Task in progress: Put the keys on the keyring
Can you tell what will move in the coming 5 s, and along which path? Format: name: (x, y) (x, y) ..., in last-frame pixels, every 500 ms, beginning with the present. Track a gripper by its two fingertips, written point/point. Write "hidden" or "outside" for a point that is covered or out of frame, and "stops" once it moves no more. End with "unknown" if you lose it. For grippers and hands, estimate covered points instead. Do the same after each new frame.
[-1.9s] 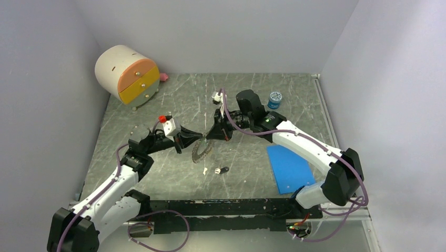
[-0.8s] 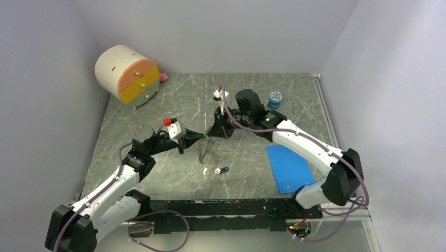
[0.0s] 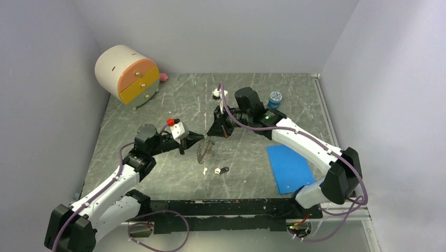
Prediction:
robot's right gripper: (207, 134)/(208, 133) (206, 134)/(206, 134) (204, 136)/(204, 135) (198, 141)/(199, 137) (209, 136)/(213, 126) (212, 134)/(214, 130) (207, 136)/(208, 135) (203, 136)/(203, 136) (200, 136)/(200, 136) (201, 137)/(202, 135) (204, 136)/(207, 130)

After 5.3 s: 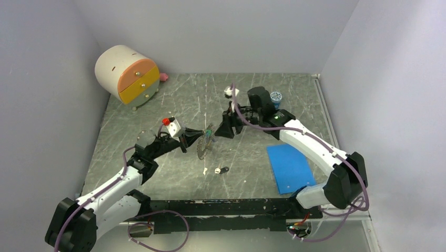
key with green tag: (208, 132) (208, 132) (206, 134) (210, 139) (208, 141) (208, 141) (207, 141) (207, 142) (207, 144) (209, 143) (210, 142)
key with yellow tag: (207, 147) (207, 148) (198, 152) (203, 149) (220, 145) (215, 145) (210, 146) (208, 147) (206, 147) hidden hidden
robot's right gripper: (214, 134)/(219, 126) (211, 132)/(213, 126) (206, 135)/(208, 131) (207, 135)/(207, 134) (201, 141)/(201, 138) (204, 139)/(205, 133) (206, 138)/(209, 132) (204, 142)/(206, 137) (204, 141)/(205, 139) (207, 139)/(207, 139) (208, 139)/(209, 137)

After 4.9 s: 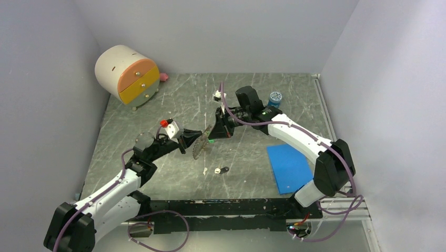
large metal keyring: (202, 143) (203, 144) (204, 145) (205, 143) (203, 135) (204, 132) (203, 130) (202, 130) (203, 130) (203, 131) (207, 131)
key with green tag: (210, 141) (209, 149) (207, 158) stops
key with blue tag: hidden hidden hidden (214, 143) hidden hidden hidden hidden hidden hidden (183, 134)
robot's left gripper: (202, 132)/(202, 132) (202, 133)/(202, 133) (202, 135)/(202, 135) (202, 132)/(202, 132) (202, 126)/(202, 126) (201, 121)/(201, 121) (200, 120)/(200, 120) (200, 121)/(200, 121) (201, 121)/(201, 121) (201, 122)/(201, 122) (199, 117)/(208, 131)
robot's right gripper: (208, 138)/(209, 137) (208, 138)/(209, 134) (218, 131)/(222, 123) (217, 124)/(225, 112) (210, 117)/(218, 115) (204, 117)/(210, 117) (200, 120)/(202, 121) (197, 118)/(205, 118) (200, 120)/(202, 120) (200, 120)/(201, 120) (205, 120)/(205, 120)

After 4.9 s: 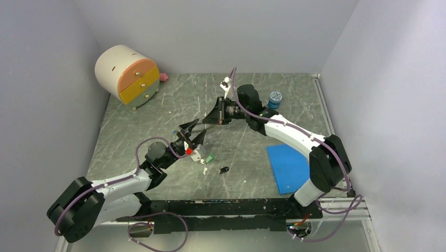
large metal keyring: (204, 131) (222, 130) (220, 134) (212, 135) (210, 143) (210, 142) (210, 139) (205, 139) (200, 138) (194, 132) (188, 126)
key with yellow tag: hidden (221, 152) (210, 154) (220, 153) (214, 163) (213, 165) (212, 160) (211, 160) (210, 161) (204, 150) (197, 139)
key with blue tag: (176, 133) (224, 144) (212, 151) (217, 152) (209, 164) (211, 166) (212, 160) (211, 161) (211, 162) (203, 152) (196, 141)
robot's left gripper: (199, 119)/(206, 129) (205, 114)/(215, 134) (205, 119)/(210, 133) (207, 124)/(209, 136) (209, 128)/(210, 133) (211, 131)/(211, 131) (210, 131)/(210, 131) (198, 123)/(198, 123) (195, 124)/(195, 124) (190, 130)/(190, 130) (187, 123)/(187, 123)
robot's right gripper: (203, 121)/(204, 121) (222, 118)/(222, 117) (221, 124)/(221, 123) (214, 128)/(214, 127) (211, 132)/(211, 131) (211, 132)/(211, 131) (213, 131)/(217, 110) (225, 107)/(240, 96) (224, 123)/(236, 113) (221, 129)/(232, 121) (215, 146)/(223, 139)

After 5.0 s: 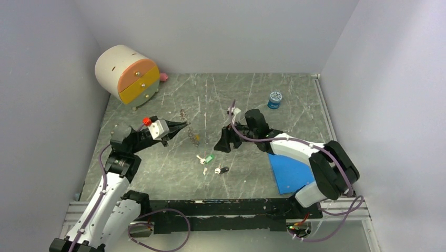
large metal keyring: (187, 125) (183, 145) (180, 141) (178, 135) (184, 142) (188, 138) (204, 142) (211, 148) (208, 148) (208, 151) (209, 152)
key with green tag: (206, 159) (205, 159) (205, 159) (205, 159) (205, 159) (215, 139) (223, 128) (224, 132) (220, 136) (214, 148) (212, 148)
key with yellow tag: (197, 139) (188, 166) (186, 162) (185, 151) (195, 162) (195, 154) (211, 162) (216, 170) (211, 170) stops
key with blue tag: (195, 140) (189, 168) (187, 163) (185, 153) (196, 163) (195, 156) (211, 163) (213, 172) (207, 172) (209, 175) (208, 178)
robot's left gripper: (187, 123)/(187, 123) (179, 130)/(179, 130) (178, 130)/(178, 130) (179, 130)/(179, 130) (179, 132)/(179, 132) (186, 130)/(186, 130) (203, 131)/(203, 131) (210, 140)/(210, 140) (206, 139)/(206, 139) (209, 144)/(209, 144) (210, 145)/(210, 145)
robot's right gripper: (214, 148)/(222, 141) (206, 154)/(210, 151) (203, 160)/(207, 156) (205, 162)/(206, 161) (205, 160)/(205, 160) (217, 131)/(217, 130) (229, 118)/(229, 118) (224, 128)/(224, 128) (221, 132)/(221, 132) (214, 144)/(214, 144) (212, 144)/(212, 144)

